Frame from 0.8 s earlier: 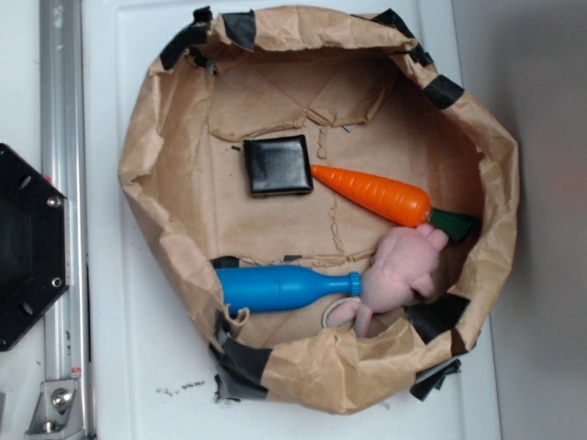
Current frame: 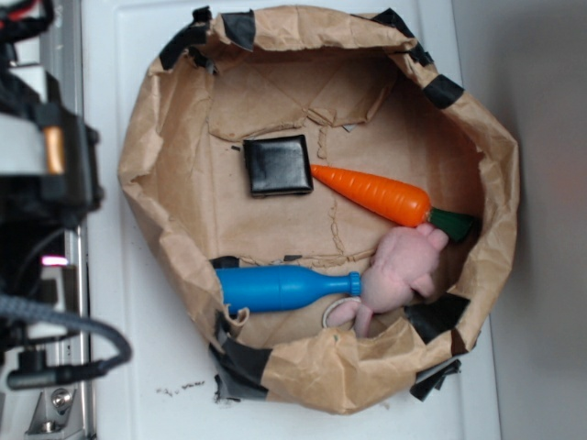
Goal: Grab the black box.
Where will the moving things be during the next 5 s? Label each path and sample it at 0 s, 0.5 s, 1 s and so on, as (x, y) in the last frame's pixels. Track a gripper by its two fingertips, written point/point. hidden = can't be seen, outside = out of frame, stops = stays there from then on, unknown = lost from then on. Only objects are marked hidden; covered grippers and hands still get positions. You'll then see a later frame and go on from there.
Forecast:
black robot gripper: (44, 280)/(44, 137) (62, 274)/(62, 132) (106, 263)/(106, 127) (187, 246)/(187, 124) (268, 228)/(268, 121) (269, 220)/(269, 118) (270, 213)/(270, 115) (269, 190)/(265, 110) (272, 192)/(271, 112) (277, 194)/(263, 111) (278, 215)/(265, 124)

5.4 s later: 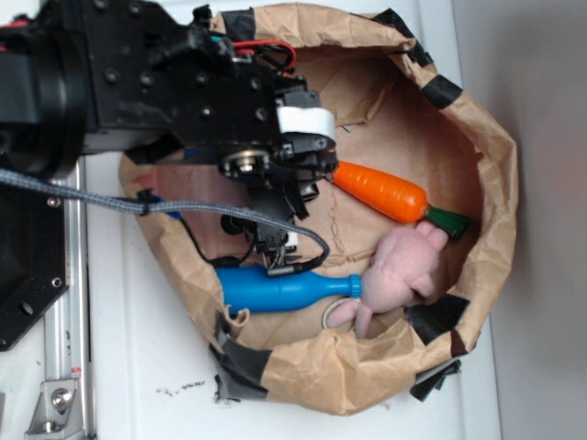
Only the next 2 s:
black box: (281, 170) (282, 174) (288, 174) stops
orange toy carrot: (385, 193) (385, 193) (385, 187) (385, 181) (385, 181)
black robot gripper: (278, 231)/(266, 134) (290, 218)/(272, 124) (298, 214)/(282, 130) (302, 212)/(289, 138) (299, 214)/(288, 139)

